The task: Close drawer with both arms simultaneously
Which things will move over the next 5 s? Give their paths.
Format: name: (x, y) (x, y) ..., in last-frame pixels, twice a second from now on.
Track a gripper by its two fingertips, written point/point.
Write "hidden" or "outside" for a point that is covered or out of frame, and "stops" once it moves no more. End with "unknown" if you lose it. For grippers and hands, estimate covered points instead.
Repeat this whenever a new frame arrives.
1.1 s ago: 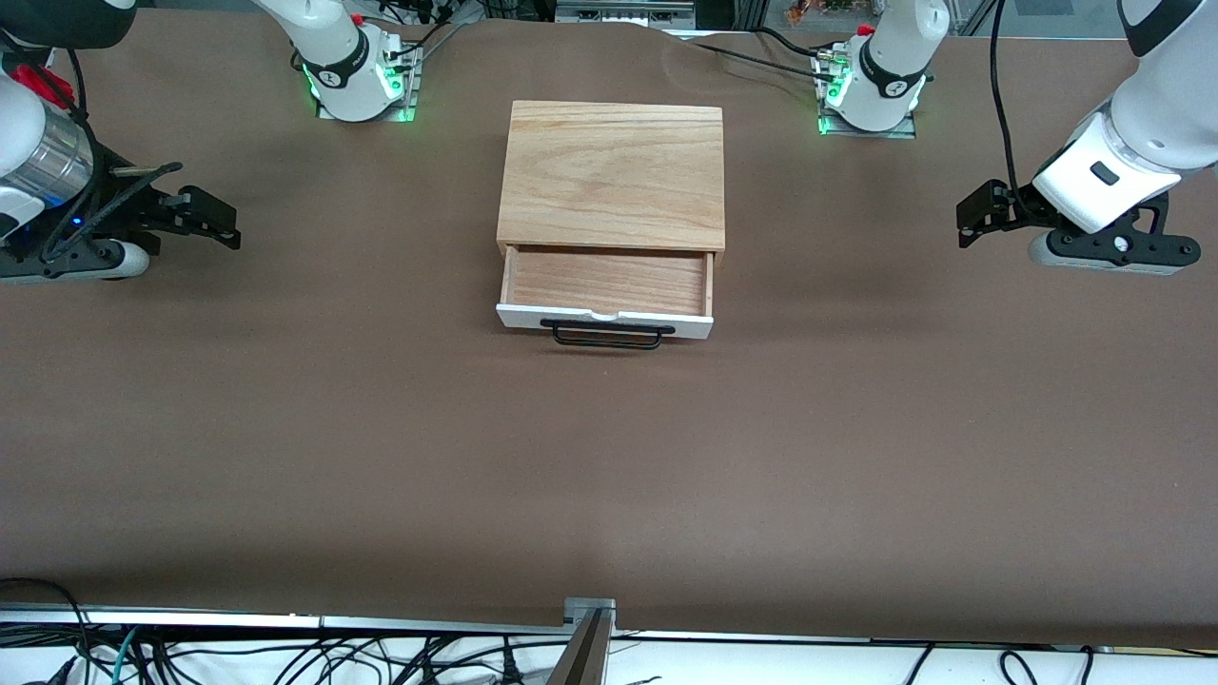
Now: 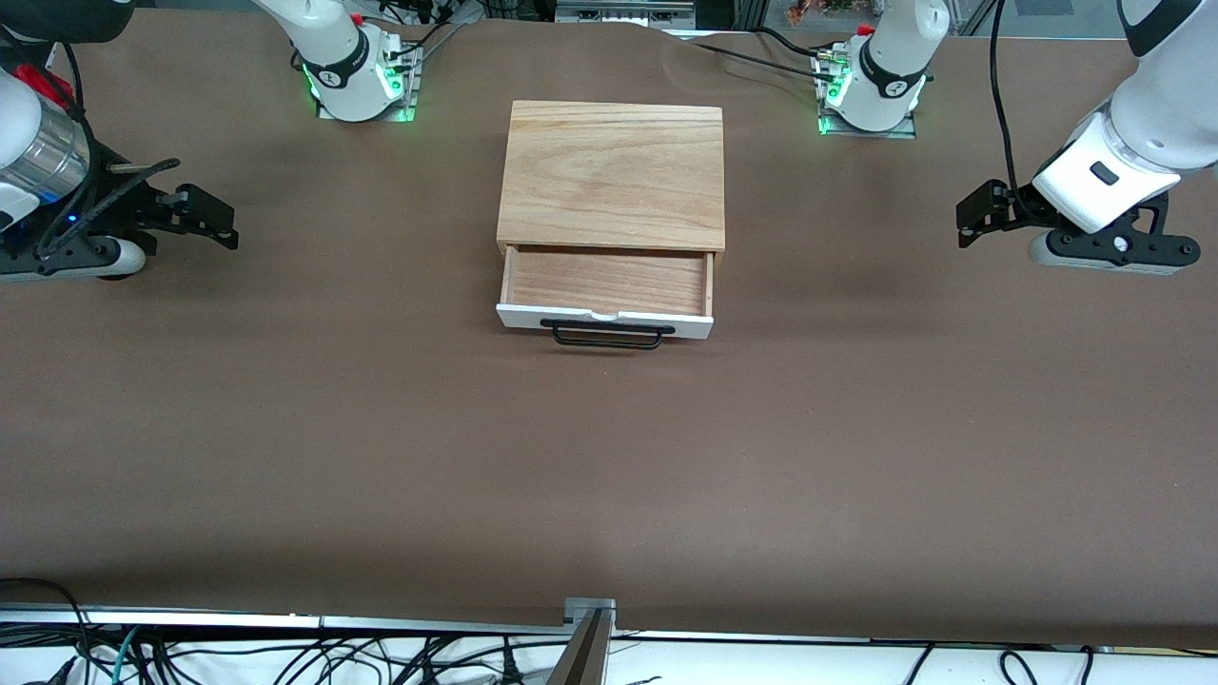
white-fronted wooden drawer: (607, 276) (607, 276) (607, 276) (607, 276) (607, 276) (607, 276) (607, 276) (607, 276) (609, 264) (609, 243) (611, 221)
robot's left gripper: (963, 240)/(1039, 247) (963, 240)/(1039, 247) (962, 240)/(1039, 247) (960, 240)/(1037, 246) (902, 233)/(975, 246) (741, 304)/(793, 321) (671, 351)/(715, 366) (643, 329)/(685, 348) (647, 312)/(688, 332) (650, 290)/(690, 311) (653, 275)/(693, 294)
robot's right gripper: (158, 248)/(232, 243) (156, 248)/(230, 243) (156, 249)/(230, 244) (160, 248)/(234, 243) (266, 266)/(326, 253) (397, 352)/(444, 342) (476, 370)/(520, 361) (517, 345)/(561, 331) (512, 327)/(555, 314) (513, 299)/(556, 287) (518, 274)/(559, 263)

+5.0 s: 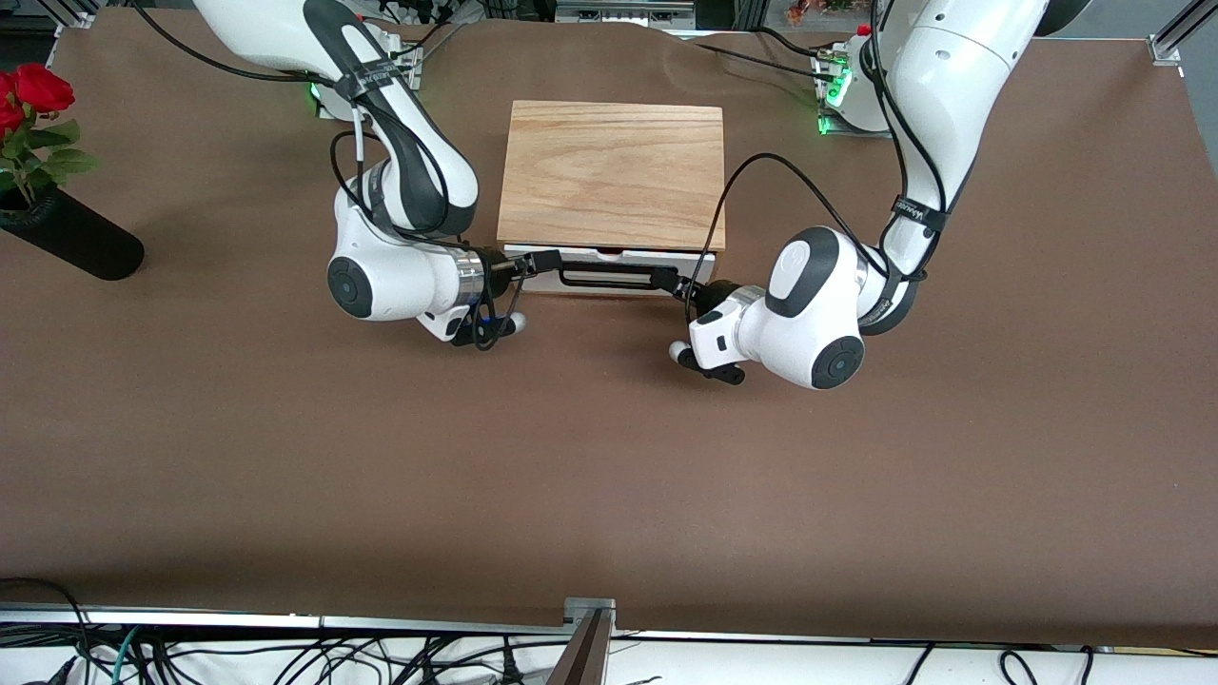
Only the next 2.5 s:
robot's left gripper: (653, 275)/(693, 294) (647, 262)/(692, 271) (644, 262)/(691, 267) (720, 282)/(773, 290) (810, 296)/(872, 304) (925, 292)/(1003, 297)
robot's right gripper: (518, 274)/(559, 263) (522, 270)/(563, 258) (523, 268)/(564, 257) (451, 294)/(493, 285) (281, 282)/(339, 270) (170, 257)/(244, 249)

